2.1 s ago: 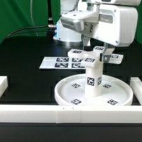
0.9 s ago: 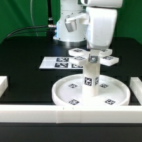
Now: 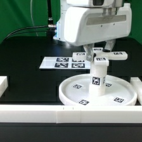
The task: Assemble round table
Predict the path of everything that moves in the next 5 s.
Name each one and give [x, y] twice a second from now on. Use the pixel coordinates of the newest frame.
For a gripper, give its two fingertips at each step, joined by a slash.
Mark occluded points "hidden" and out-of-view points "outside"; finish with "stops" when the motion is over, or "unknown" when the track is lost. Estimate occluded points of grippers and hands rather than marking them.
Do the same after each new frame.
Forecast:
gripper: [93, 60]/[105, 57] [90, 59]/[108, 57] [90, 58]/[108, 59] [91, 58]/[106, 59] [96, 57]/[103, 60] [98, 56]/[101, 61] [98, 44]/[105, 48] [96, 46]/[115, 48] [94, 48]/[120, 46] [92, 50]/[119, 46] [93, 50]/[116, 45]

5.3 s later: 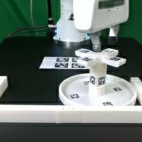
white cross-shaped table base: [100, 59] [100, 59] [100, 59] [100, 59] [99, 59] [99, 59] [98, 58] [98, 58] [98, 58] [98, 58] [97, 57]
gripper: [98, 50]/[112, 44] [98, 50]/[104, 44] [100, 54]/[100, 48] [100, 58]/[100, 51] [100, 60]/[99, 52] [99, 62]/[99, 54] [98, 60]/[99, 55] [94, 60]/[102, 55] [91, 59]/[106, 56] [89, 58]/[107, 57] [89, 56]/[106, 57]

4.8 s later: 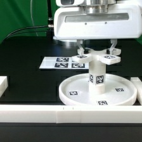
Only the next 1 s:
gripper: [89, 57]/[107, 57] [90, 55]/[105, 57] [91, 55]/[102, 57]

